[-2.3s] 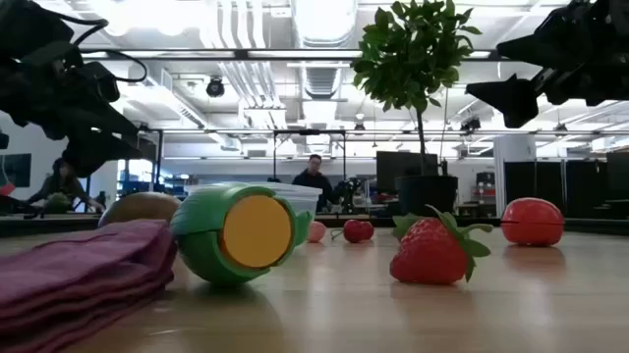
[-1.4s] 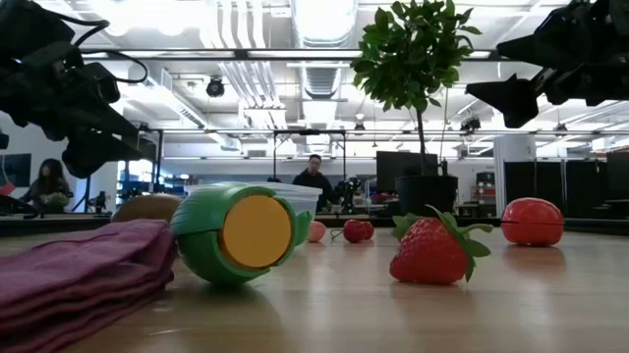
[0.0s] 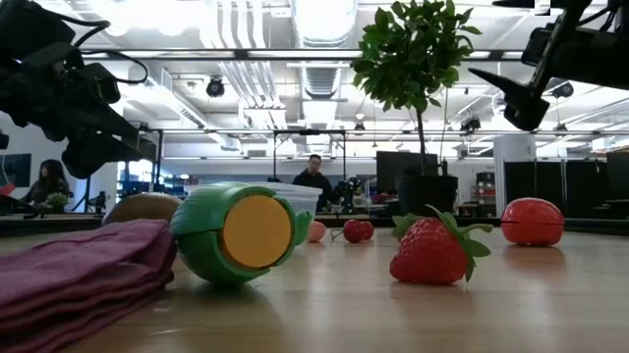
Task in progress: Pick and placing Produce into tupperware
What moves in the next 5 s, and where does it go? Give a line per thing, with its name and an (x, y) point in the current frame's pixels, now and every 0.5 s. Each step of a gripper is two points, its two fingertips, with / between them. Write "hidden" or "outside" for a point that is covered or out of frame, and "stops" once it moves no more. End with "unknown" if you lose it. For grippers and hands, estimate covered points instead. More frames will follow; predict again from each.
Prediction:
left gripper: (143, 155)/(139, 130) (145, 155)/(142, 130) (160, 124)/(162, 90) (165, 120)/(167, 86) (167, 114)/(168, 79) (172, 87)/(168, 52) (173, 74)/(167, 37) stops
right gripper: (468, 69)/(491, 3) (468, 63)/(494, 0) (473, 12)/(500, 0) outside outside outside (481, 43)/(457, 12) (515, 85)/(485, 55) (593, 133)/(555, 113) (627, 172)/(607, 157) (627, 209)/(627, 191)

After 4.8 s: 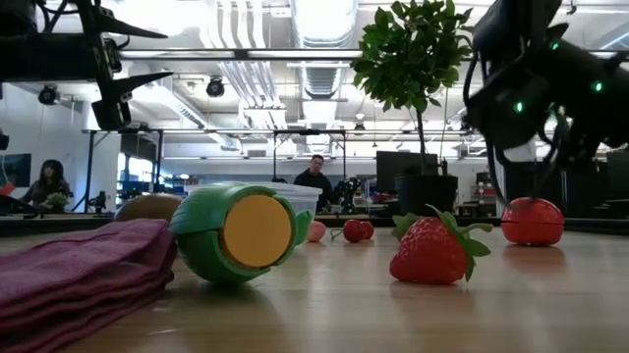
red toy tomato: (533, 223) (523, 222) (507, 223) stops
right gripper: (627, 196)/(624, 181) (627, 218)/(627, 200) (627, 217)/(626, 203) (627, 212)/(627, 196) (625, 210)/(625, 193) (607, 186)/(627, 181) outside outside outside outside outside

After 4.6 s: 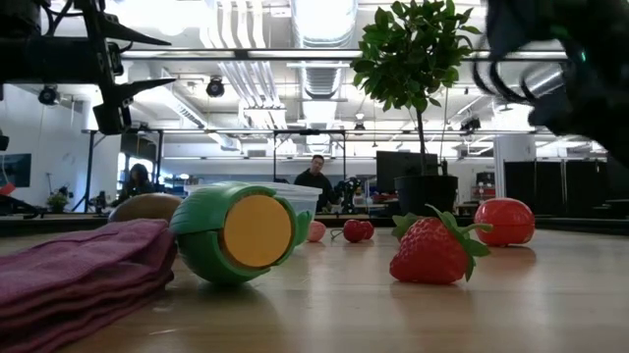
red toy tomato: (504, 223) (504, 223) (505, 223) (505, 222) (504, 222) (504, 222) (504, 222) (496, 222) (493, 222) (489, 222) (487, 222)
right gripper: outside outside outside (627, 206)/(619, 196) outside outside outside outside outside (627, 194)/(627, 186) (550, 181)/(546, 173)

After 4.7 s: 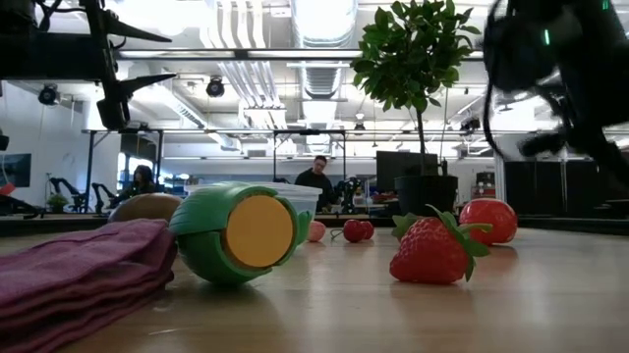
left gripper: (177, 75)/(172, 40) (173, 69)/(167, 33) (169, 63)/(163, 27) (167, 63)/(161, 26) (167, 69)/(162, 34) (169, 74)/(162, 40) (170, 77)/(163, 42) (171, 80)/(165, 45) (172, 82)/(167, 49) stops
right gripper: (627, 194)/(627, 186) (497, 172)/(491, 164) (365, 150)/(354, 143) (297, 134)/(282, 127) (326, 128)/(309, 123) (398, 149)/(388, 144) (478, 169)/(462, 166) (514, 185)/(492, 181) (506, 210)/(487, 198) (497, 234)/(482, 216) (491, 241)/(479, 222)

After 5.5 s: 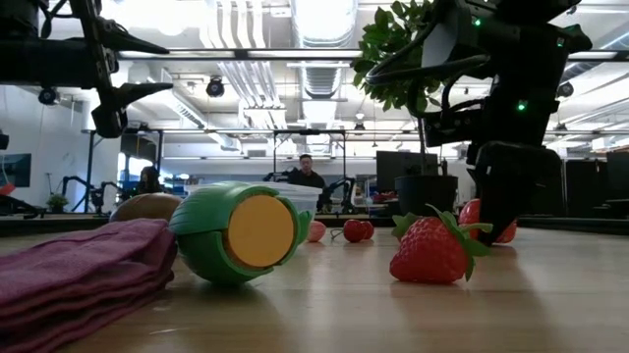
red toy tomato: (487, 222) (460, 199) (342, 111) (332, 103) (294, 122) (280, 177) hidden hidden hidden hidden hidden
left gripper: (174, 85)/(169, 52) (174, 85)/(169, 52) (174, 85)/(169, 52) (174, 85)/(169, 52) (174, 75)/(168, 41) (173, 71)/(167, 37) stops
right gripper: (486, 246)/(478, 227) (453, 221)/(456, 202) (352, 123)/(321, 114) (342, 116)/(312, 104) (305, 133)/(273, 122) (291, 189)/(259, 182) (288, 198)/(258, 193) (285, 192)/(258, 191) (331, 185)/(303, 185) (388, 176)/(360, 179) (436, 172)/(408, 175)

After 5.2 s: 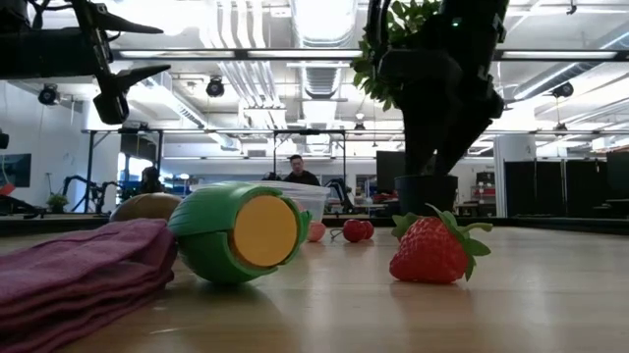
right gripper: (438, 177)/(411, 177) (433, 184)/(429, 178) (462, 227)/(431, 203) (433, 227)/(426, 212) (413, 224)/(410, 214) (422, 225)/(397, 217) (432, 225)/(384, 221) (435, 226)/(384, 222) (438, 227)/(388, 223) (436, 237)/(389, 233) (432, 242)/(386, 239)

